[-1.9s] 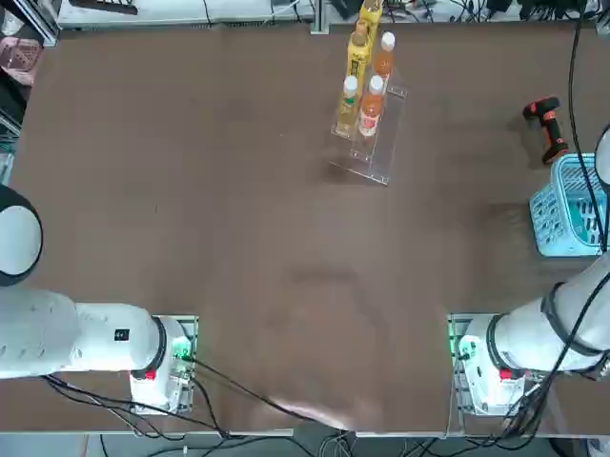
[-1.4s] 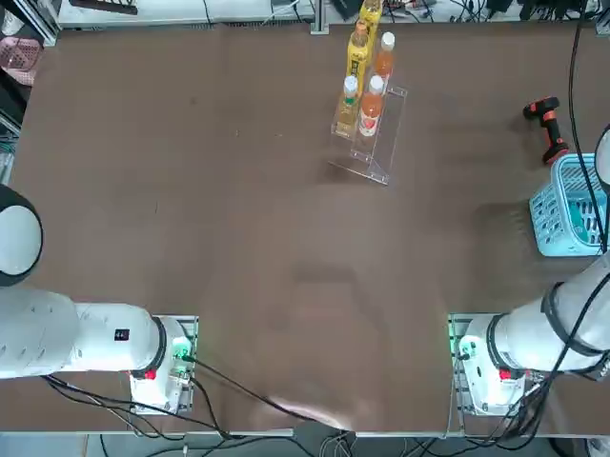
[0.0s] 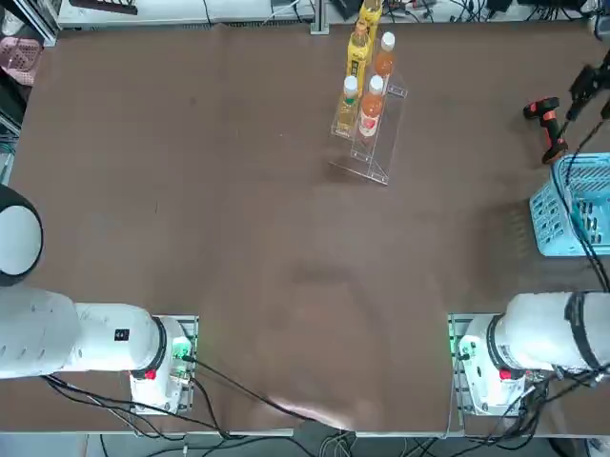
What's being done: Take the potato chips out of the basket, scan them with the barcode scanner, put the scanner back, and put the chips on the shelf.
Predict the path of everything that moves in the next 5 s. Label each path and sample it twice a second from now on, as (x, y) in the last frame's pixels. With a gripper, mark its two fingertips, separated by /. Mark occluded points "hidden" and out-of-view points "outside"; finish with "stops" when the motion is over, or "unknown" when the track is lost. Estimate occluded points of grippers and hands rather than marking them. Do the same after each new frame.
right gripper: (570, 118)/(604, 118) (587, 156)/(608, 160) (584, 180)/(608, 185) (579, 192)/(603, 198) (574, 205)/(596, 211) (572, 213)/(592, 220) (573, 216)/(591, 225) (573, 218)/(591, 227) stops

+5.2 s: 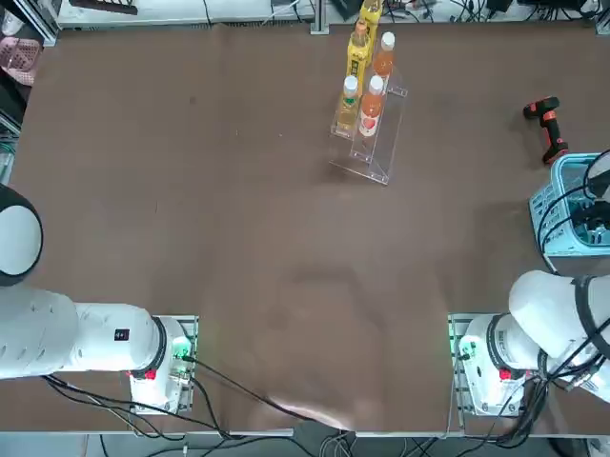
teal potato chip bag: (579, 220) (579, 220) (579, 220) (579, 220) (579, 220) (579, 220) (579, 219) (581, 219) (582, 217) (583, 215) (588, 210)

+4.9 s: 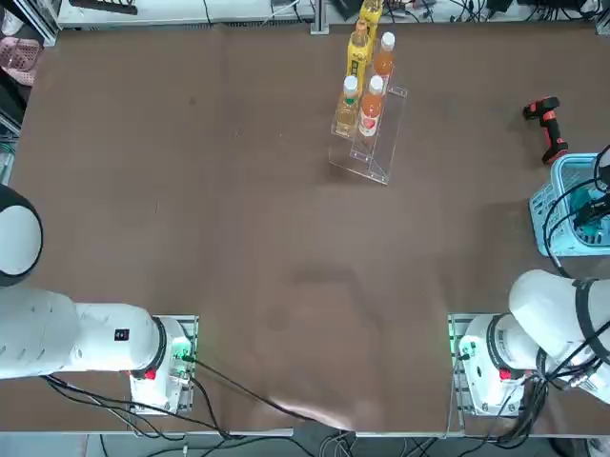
teal potato chip bag: (586, 211) (593, 207) (606, 182) (596, 147) (573, 123) (534, 115) (498, 118) (480, 125) (473, 134) (471, 143) (469, 151)
right gripper: (576, 222)/(581, 225) (582, 218)/(588, 221) (598, 197)/(603, 201) (586, 153)/(591, 157) (561, 126)/(567, 129) (521, 119)/(528, 123) (486, 123)/(493, 126) (468, 131)/(476, 134) (463, 140)/(472, 142) (461, 149)/(471, 151) (461, 157)/(472, 159)

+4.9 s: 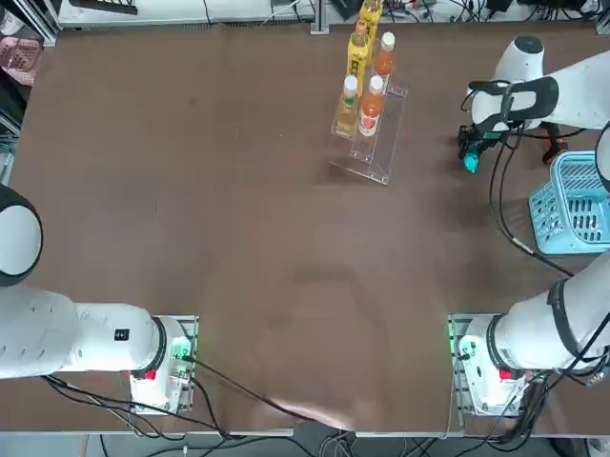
right gripper: (461, 156)/(472, 158) (459, 158)/(474, 160) (456, 160)/(477, 163) (468, 154)/(492, 158) (495, 140)/(519, 146) (522, 126)/(545, 134) (549, 139)/(567, 148) (546, 138)/(564, 148) (544, 140)/(562, 150) (543, 143)/(560, 153) (543, 145)/(558, 153)

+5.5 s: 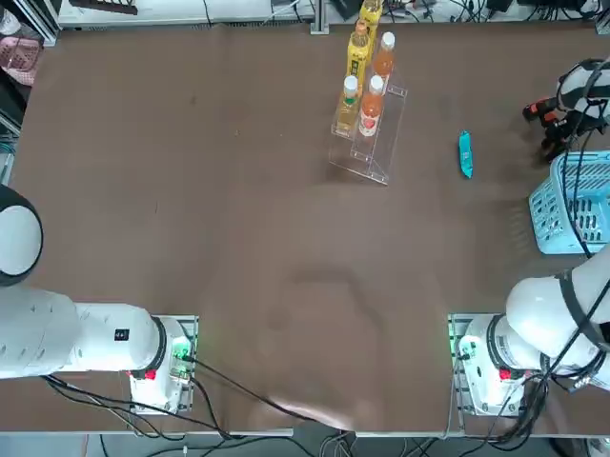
black and orange barcode scanner: (548, 128) (548, 128) (548, 125) (549, 109) (542, 98) (518, 99) (490, 113) (479, 133) (478, 149) (475, 158) (474, 162)
right gripper: (543, 146)/(556, 153) (543, 146)/(555, 153) (542, 144)/(554, 151) (544, 128)/(556, 136) (536, 116)/(549, 122) (510, 115)/(525, 119) (482, 127)/(497, 129) (471, 146)/(487, 148) (470, 161)/(486, 163) (466, 170)/(482, 172) (464, 173)/(480, 175)

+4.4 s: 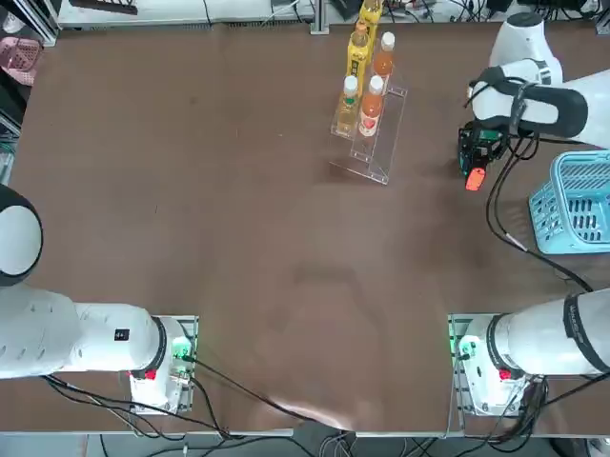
black and orange barcode scanner: (476, 156) (474, 162) (474, 162) (480, 155) (508, 129) (535, 104) (547, 101) (554, 105) (559, 109) (556, 113) (553, 117)
right gripper: (466, 169)/(482, 170) (464, 173)/(480, 175) (464, 173)/(480, 175) (471, 167)/(487, 169) (498, 144)/(514, 147) (525, 121)/(540, 124) (538, 118)/(553, 122) (547, 123)/(561, 127) (552, 127)/(566, 131) (549, 130)/(563, 135) (546, 134)/(560, 139)

